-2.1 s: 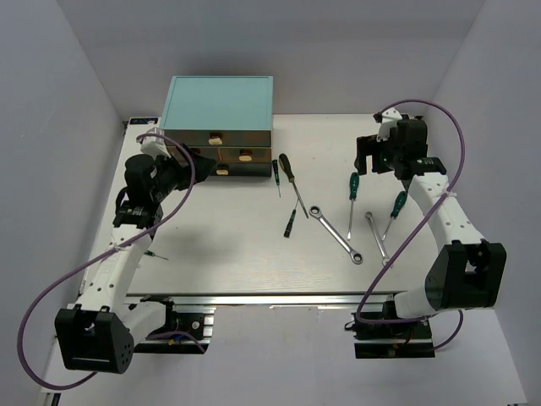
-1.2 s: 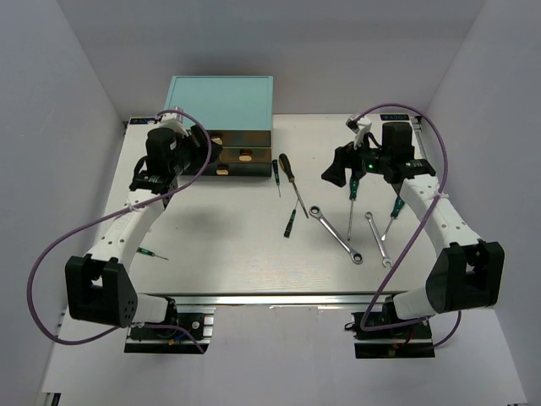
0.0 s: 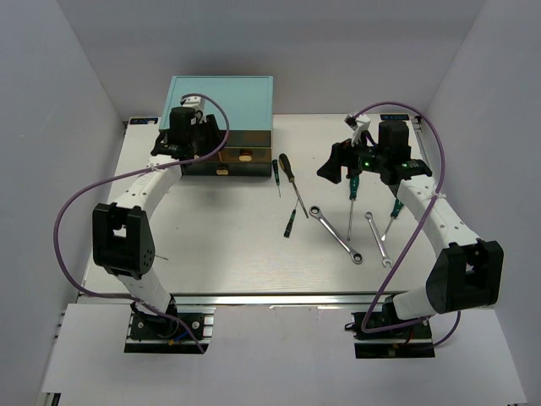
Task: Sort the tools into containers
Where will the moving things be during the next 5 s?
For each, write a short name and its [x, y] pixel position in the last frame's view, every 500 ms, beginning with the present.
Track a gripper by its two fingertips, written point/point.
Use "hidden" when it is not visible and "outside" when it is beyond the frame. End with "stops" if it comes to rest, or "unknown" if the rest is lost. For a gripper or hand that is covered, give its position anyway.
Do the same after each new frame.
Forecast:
wide transparent drawer with gold knob: [216, 134] [215, 143] [213, 154] stops
robot's left gripper: [210, 143]/[223, 141] [211, 151]/[223, 149] [202, 179]/[219, 176] [193, 182]/[200, 180] [183, 213]/[195, 205] [180, 214]/[193, 206] [179, 215]/[193, 206] [180, 214]/[194, 205] [179, 218]/[192, 208] stops
robot's right gripper: [318, 171]/[334, 162] [316, 177]/[332, 167] [313, 179]/[329, 168] [319, 205]/[334, 195] [328, 232]/[339, 221] [335, 237]/[343, 229] [322, 234]/[336, 222] [298, 182]/[313, 176] [293, 181]/[306, 177] [291, 184]/[297, 181] [296, 182]/[296, 182]

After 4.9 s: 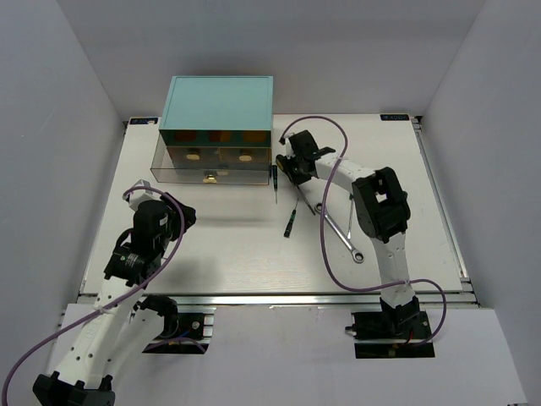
wide transparent drawer with gold knob: [212, 158] [212, 158] [212, 158] [212, 158] [212, 159] [213, 157] [215, 141] [218, 133] stops
black and yellow screwdriver: [294, 182] [308, 171] [288, 124] [215, 144] [212, 166] [212, 170] [215, 148] [216, 136] stops
robot's left gripper: [179, 219]/[192, 209] [179, 220]/[192, 210] [179, 220]/[192, 210] [180, 217]/[193, 207] [191, 203]/[194, 201] [204, 191]/[206, 190] [211, 161]/[214, 159] [212, 153]/[216, 150] [188, 171]/[196, 162] [186, 170]/[191, 157] [190, 163]/[194, 151]
robot's right gripper: [296, 182]/[296, 182] [306, 171]/[306, 171] [287, 125]/[287, 125] [221, 141]/[221, 141] [210, 159]/[212, 135] [251, 102]/[251, 102] [301, 129]/[301, 129] [314, 138]/[314, 138] [309, 166]/[317, 156] [310, 169]/[318, 158] [311, 173]/[318, 162]

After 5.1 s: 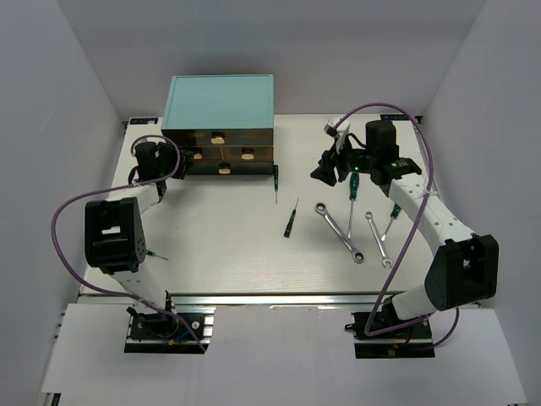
small transparent drawer with gold knob: [195, 153] [195, 157] [194, 164] [194, 164] [194, 164] [194, 165] [193, 168] [191, 179] stops
robot's left gripper: [192, 162]/[195, 152] [191, 165]/[193, 159] [188, 190]/[190, 186] [182, 190]/[188, 178] [180, 177]/[187, 159] [182, 180]/[190, 160] [186, 181]/[190, 169] [183, 199]/[186, 190] [182, 210]/[190, 190] [171, 193]/[172, 192] [156, 228]/[167, 212]
robot's right gripper: [311, 173]/[318, 163] [311, 173]/[319, 162] [310, 176]/[319, 164] [311, 186]/[320, 174] [310, 189]/[320, 175] [311, 191]/[320, 177] [311, 191]/[321, 178] [311, 191]/[321, 178] [310, 192]/[321, 178] [307, 203]/[314, 191] [300, 236]/[289, 219]

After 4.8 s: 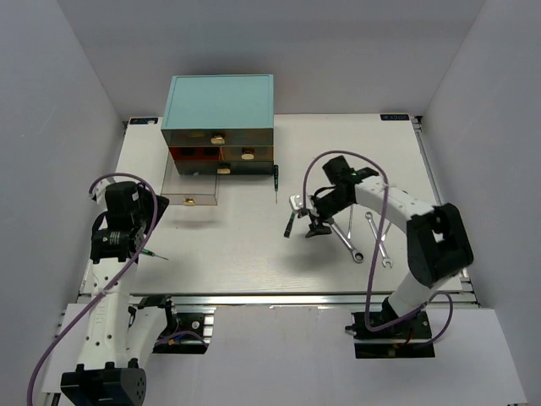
black-green precision screwdriver: [291, 220] [291, 220] [292, 221] [208, 171] [185, 172] [192, 189] stops
black-green precision screwdriver: [148, 253] [148, 253] [148, 253] [148, 253] [148, 253] [148, 253] [148, 253] [148, 251] [147, 236] [150, 197] [190, 168]
robot's left gripper: [156, 214]/[165, 199] [154, 239]/[165, 221] [157, 246]/[167, 229] [156, 249]/[167, 231] [156, 252]/[166, 233] [158, 255]/[168, 236] [144, 258]/[154, 238] [144, 253]/[149, 244] [145, 240]/[146, 239] [148, 191]/[149, 190] [187, 169]/[195, 163]
robot's right gripper: [305, 236]/[298, 218] [292, 228]/[284, 219] [288, 226]/[288, 226] [201, 170]/[200, 168] [178, 173]/[178, 171] [191, 174]/[187, 155] [252, 140]/[256, 118] [291, 150]/[297, 131] [301, 155]/[312, 132] [301, 164]/[303, 159] [301, 174]/[310, 166]

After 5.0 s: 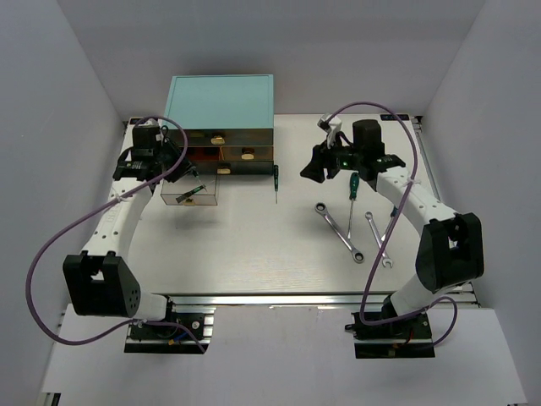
small transparent drawer with gold knob: [191, 182] [191, 182] [191, 182] [191, 182] [191, 182] [191, 182] [191, 182] [191, 182] [191, 182] [192, 177] [194, 165]
black-green precision screwdriver: [194, 192] [193, 191] [193, 191] [193, 191] [193, 191] [193, 191] [193, 191] [193, 191] [192, 191] [193, 184] [198, 168]
black-green precision screwdriver: [276, 182] [276, 182] [276, 182] [276, 183] [284, 184] [296, 188] [249, 179] [198, 168] [190, 173] [190, 174] [193, 163]
robot's left gripper: [189, 169]/[195, 164] [186, 158]/[187, 158] [165, 190]/[175, 181] [164, 202]/[174, 192] [164, 203]/[174, 193] [165, 202]/[175, 192] [160, 197]/[170, 188] [156, 208]/[164, 199] [175, 218]/[175, 218] [191, 221]/[191, 221] [192, 193]/[196, 185]
robot's right gripper: [301, 173]/[309, 165] [289, 178]/[302, 175] [276, 182]/[288, 183] [272, 180]/[283, 181] [283, 182]/[286, 182] [304, 190]/[307, 190] [259, 178]/[261, 176] [179, 153]/[181, 150] [191, 178]/[201, 166] [257, 121]/[257, 121] [305, 154]/[305, 154]

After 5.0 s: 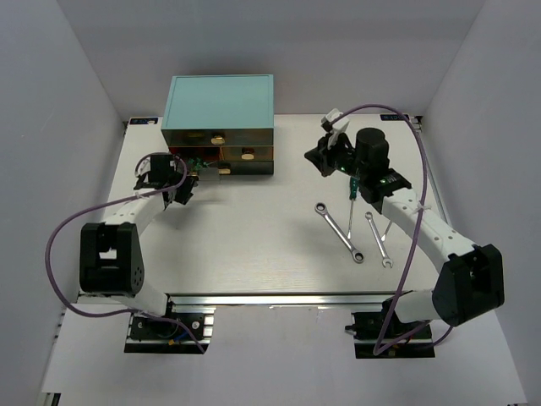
small transparent drawer with gold knob: [194, 165] [195, 153] stops
robot's left gripper: [192, 193]/[196, 185] [195, 181]/[202, 167] [198, 176]/[200, 171] [197, 186]/[200, 182] [198, 173]/[203, 162] [198, 171]/[202, 164] [206, 170]/[210, 165] [249, 173]/[256, 162] [249, 167]/[253, 153] [246, 164]/[248, 152] [247, 157]/[248, 154]
robot's right gripper: [305, 154]/[305, 154] [318, 154]/[318, 154] [310, 177]/[316, 170] [303, 183]/[309, 176] [303, 183]/[309, 176] [304, 185]/[311, 178] [304, 186]/[311, 179] [304, 186]/[312, 180] [307, 186]/[315, 180] stops

